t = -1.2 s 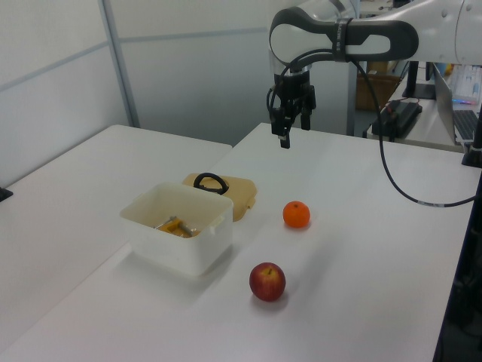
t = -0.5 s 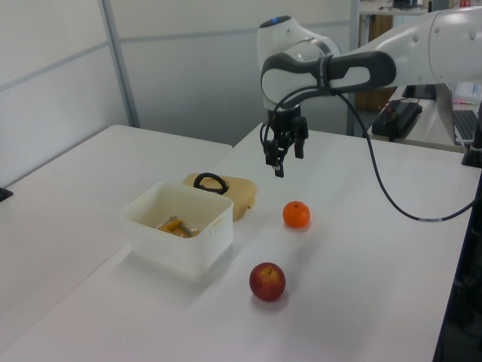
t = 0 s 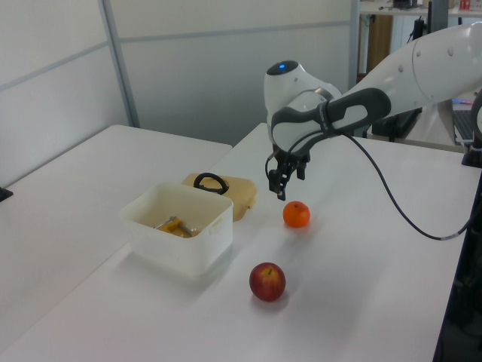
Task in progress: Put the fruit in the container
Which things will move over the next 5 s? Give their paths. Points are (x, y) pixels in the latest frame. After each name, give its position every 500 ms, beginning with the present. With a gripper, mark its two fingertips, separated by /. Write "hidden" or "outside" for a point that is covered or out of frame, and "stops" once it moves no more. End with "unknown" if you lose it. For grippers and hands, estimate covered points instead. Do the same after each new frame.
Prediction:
orange: (296, 215) (297, 214) (297, 210) (281, 190) (244, 176) (218, 200) (208, 224) (205, 233) stops
gripper: (301, 180)/(283, 199) (306, 196)/(291, 217) (309, 206)/(295, 226) (290, 183)/(273, 198) (254, 176)/(233, 186) (227, 197)/(203, 206) (227, 201)/(196, 213) (246, 210)/(220, 231) (261, 251)/(239, 277) (275, 272)/(258, 301) (274, 273)/(259, 300)

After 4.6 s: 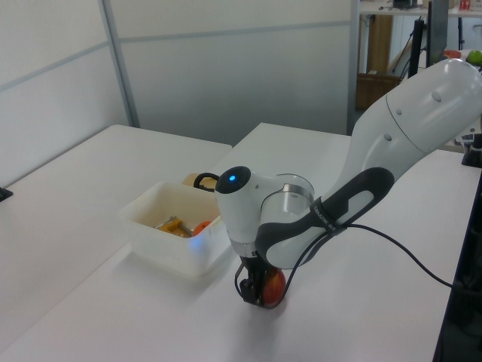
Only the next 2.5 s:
red apple: (267, 285) (262, 275) (234, 224) (212, 201) (182, 217) (151, 227)
gripper: (276, 274)/(259, 303) (270, 268)/(255, 294) (240, 203)/(215, 219) (218, 201)/(191, 212) (215, 201)/(184, 212) (242, 198)/(216, 216)

